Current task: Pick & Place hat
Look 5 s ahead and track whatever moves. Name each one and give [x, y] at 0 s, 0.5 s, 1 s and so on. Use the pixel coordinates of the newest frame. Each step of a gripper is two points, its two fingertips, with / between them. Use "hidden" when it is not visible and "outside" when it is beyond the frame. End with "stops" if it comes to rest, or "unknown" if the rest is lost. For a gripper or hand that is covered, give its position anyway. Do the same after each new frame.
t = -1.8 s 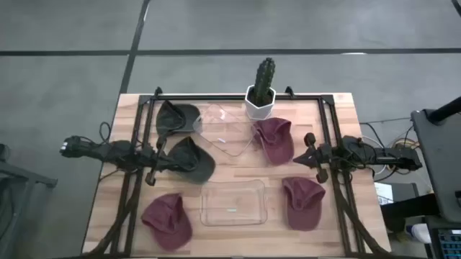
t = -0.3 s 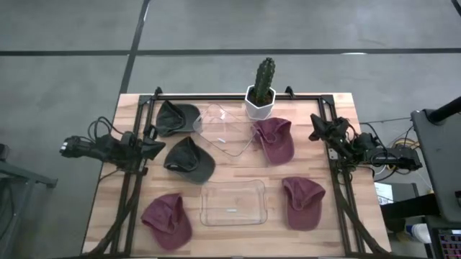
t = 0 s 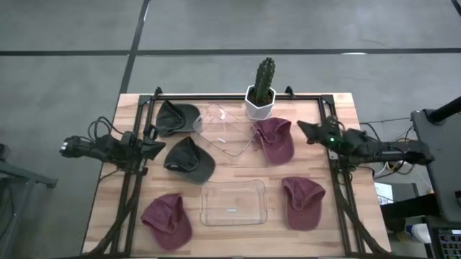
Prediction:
maroon baseball cap: [275, 140] [275, 140] [275, 140] [275, 140] [275, 140] [282, 140] [268, 152] [244, 183] [235, 200] [239, 203] [240, 203]
robot's left gripper: [164, 146]/[164, 146] [166, 147]/[166, 147] [166, 147]/[166, 147] [166, 147]/[166, 147] [166, 147]/[166, 147] [166, 147]/[166, 147] [166, 147]/[166, 147] [166, 147]/[166, 147] [166, 147]/[166, 147] [163, 145]/[163, 145] [153, 136]/[153, 136]
robot's right gripper: [295, 123]/[295, 123] [297, 133]/[303, 134] [292, 141]/[301, 142] [288, 145]/[295, 146] [289, 145]/[289, 145] [299, 138]/[299, 138] [290, 148]/[290, 147] [263, 175]/[263, 175] [248, 187]/[248, 187] [246, 189]/[247, 185] [250, 185]/[252, 177]

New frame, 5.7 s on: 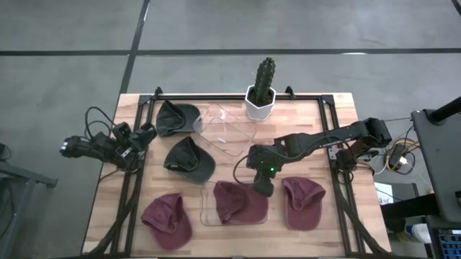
maroon baseball cap: [167, 221] [167, 221] [167, 221] [167, 221] [167, 221] [167, 221] [167, 221] [167, 221] [166, 222] [162, 226] [156, 231]
robot's left gripper: [154, 134]/[154, 134] [154, 134]/[154, 134] [154, 132]/[154, 132] [154, 132]/[154, 132] [170, 136]/[168, 137] [183, 165]/[183, 168] [185, 192]/[185, 196] [185, 211]/[183, 216] [189, 213]/[186, 218] [183, 218]/[180, 223] [171, 222]/[168, 227]
robot's right gripper: [254, 189]/[255, 183] [254, 187]/[254, 187] [249, 188]/[249, 188] [245, 191]/[247, 185] [244, 192]/[246, 183] [244, 193]/[247, 184] [249, 198]/[250, 190] stops

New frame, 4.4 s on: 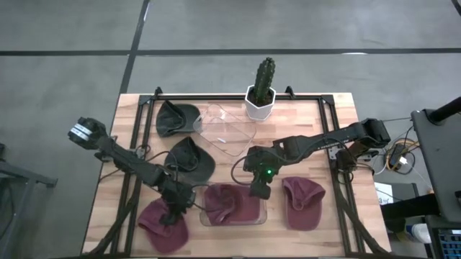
maroon baseball cap: [164, 224] [157, 230] [155, 233] [154, 229] [162, 214] [189, 192] [207, 189] [209, 189] [217, 194] [225, 199] [228, 202]
robot's left gripper: [184, 216]/[182, 221] [173, 223]/[170, 227] [170, 224]/[170, 224] [164, 217]/[163, 218] [165, 196]/[165, 197] [181, 173]/[181, 173] [194, 169]/[194, 170] [198, 160]/[198, 163] [188, 125]/[190, 129] stops
robot's right gripper: [250, 196]/[251, 188] [249, 195]/[250, 187] [248, 194]/[250, 186] [247, 193]/[248, 185] [231, 188]/[232, 180] [222, 177]/[223, 169] [219, 172]/[221, 165] [222, 174]/[222, 173] [238, 182]/[238, 182] [241, 187]/[241, 186] [236, 196]/[236, 196]

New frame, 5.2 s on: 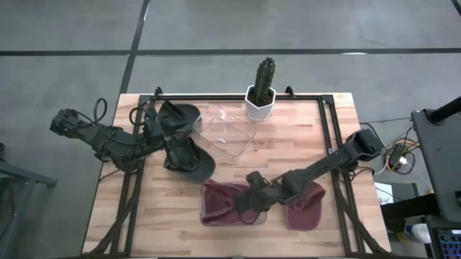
robot's left gripper: [188, 122]/[191, 128] [188, 122]/[191, 128] [189, 124]/[192, 130] [191, 127]/[194, 133] [193, 130]/[195, 137] [193, 131]/[195, 138] [194, 131]/[197, 138] [198, 133]/[200, 139] stops
robot's right gripper: [238, 200]/[239, 200] [245, 206]/[252, 204] [257, 205]/[265, 204] [286, 214]/[296, 213] [305, 219]/[315, 218] [317, 228]/[326, 225] [307, 236]/[315, 233] [281, 225]/[287, 224] [261, 220]/[263, 219] [278, 236]/[278, 235] [275, 231]/[276, 231]

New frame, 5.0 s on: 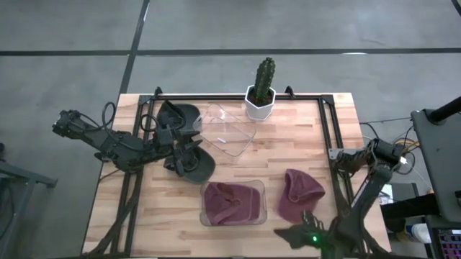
robot's right gripper: [275, 231]/[276, 231] [274, 184]/[275, 184] [284, 196]/[287, 196] [288, 205]/[294, 205] [302, 225]/[315, 223] [297, 228]/[308, 226] [281, 246]/[290, 243] [275, 228]/[284, 227] [270, 200]/[280, 200] [274, 198]/[284, 198] [281, 201]/[290, 200]

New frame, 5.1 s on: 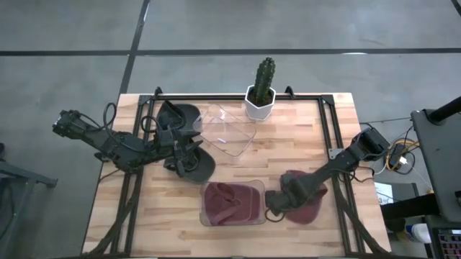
maroon baseball cap: [303, 196] [300, 189] [285, 176] [251, 173] [235, 183] [236, 197] [236, 206] stops
robot's left gripper: [199, 133]/[201, 139] [199, 133]/[201, 139] [199, 133]/[201, 139] [199, 132]/[201, 139] [198, 133]/[200, 137] [197, 132]/[198, 135] [197, 130]/[198, 134] [197, 134]/[198, 136] [195, 156]/[199, 155] [193, 177]/[198, 176] [196, 187]/[200, 186]
robot's right gripper: [283, 202]/[289, 201] [289, 203]/[289, 203] [282, 188]/[282, 188] [257, 188]/[257, 188] [247, 199]/[247, 199] [251, 215]/[251, 215] [249, 225]/[249, 221] [256, 235]/[255, 222] [251, 206]/[253, 193] [252, 201]/[254, 188] [251, 202]/[253, 189]

